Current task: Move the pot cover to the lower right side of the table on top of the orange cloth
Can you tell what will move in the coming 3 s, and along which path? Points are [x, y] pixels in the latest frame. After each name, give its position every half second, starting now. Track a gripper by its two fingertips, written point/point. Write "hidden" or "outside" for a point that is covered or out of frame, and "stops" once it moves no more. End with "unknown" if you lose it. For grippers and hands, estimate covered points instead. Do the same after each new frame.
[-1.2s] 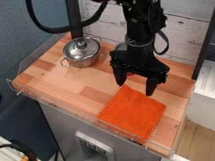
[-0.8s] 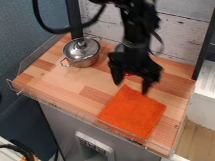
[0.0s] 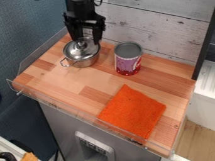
steel pot lid: [82, 49] [82, 49] [81, 49] [83, 47] [103, 37] [128, 80] [134, 107]
black robot gripper: [76, 41]/[96, 44] [73, 45]/[93, 48] [73, 48]/[89, 51] [78, 45]/[86, 47] [98, 35]/[107, 37] [122, 76]/[131, 80] [129, 104]/[137, 107]

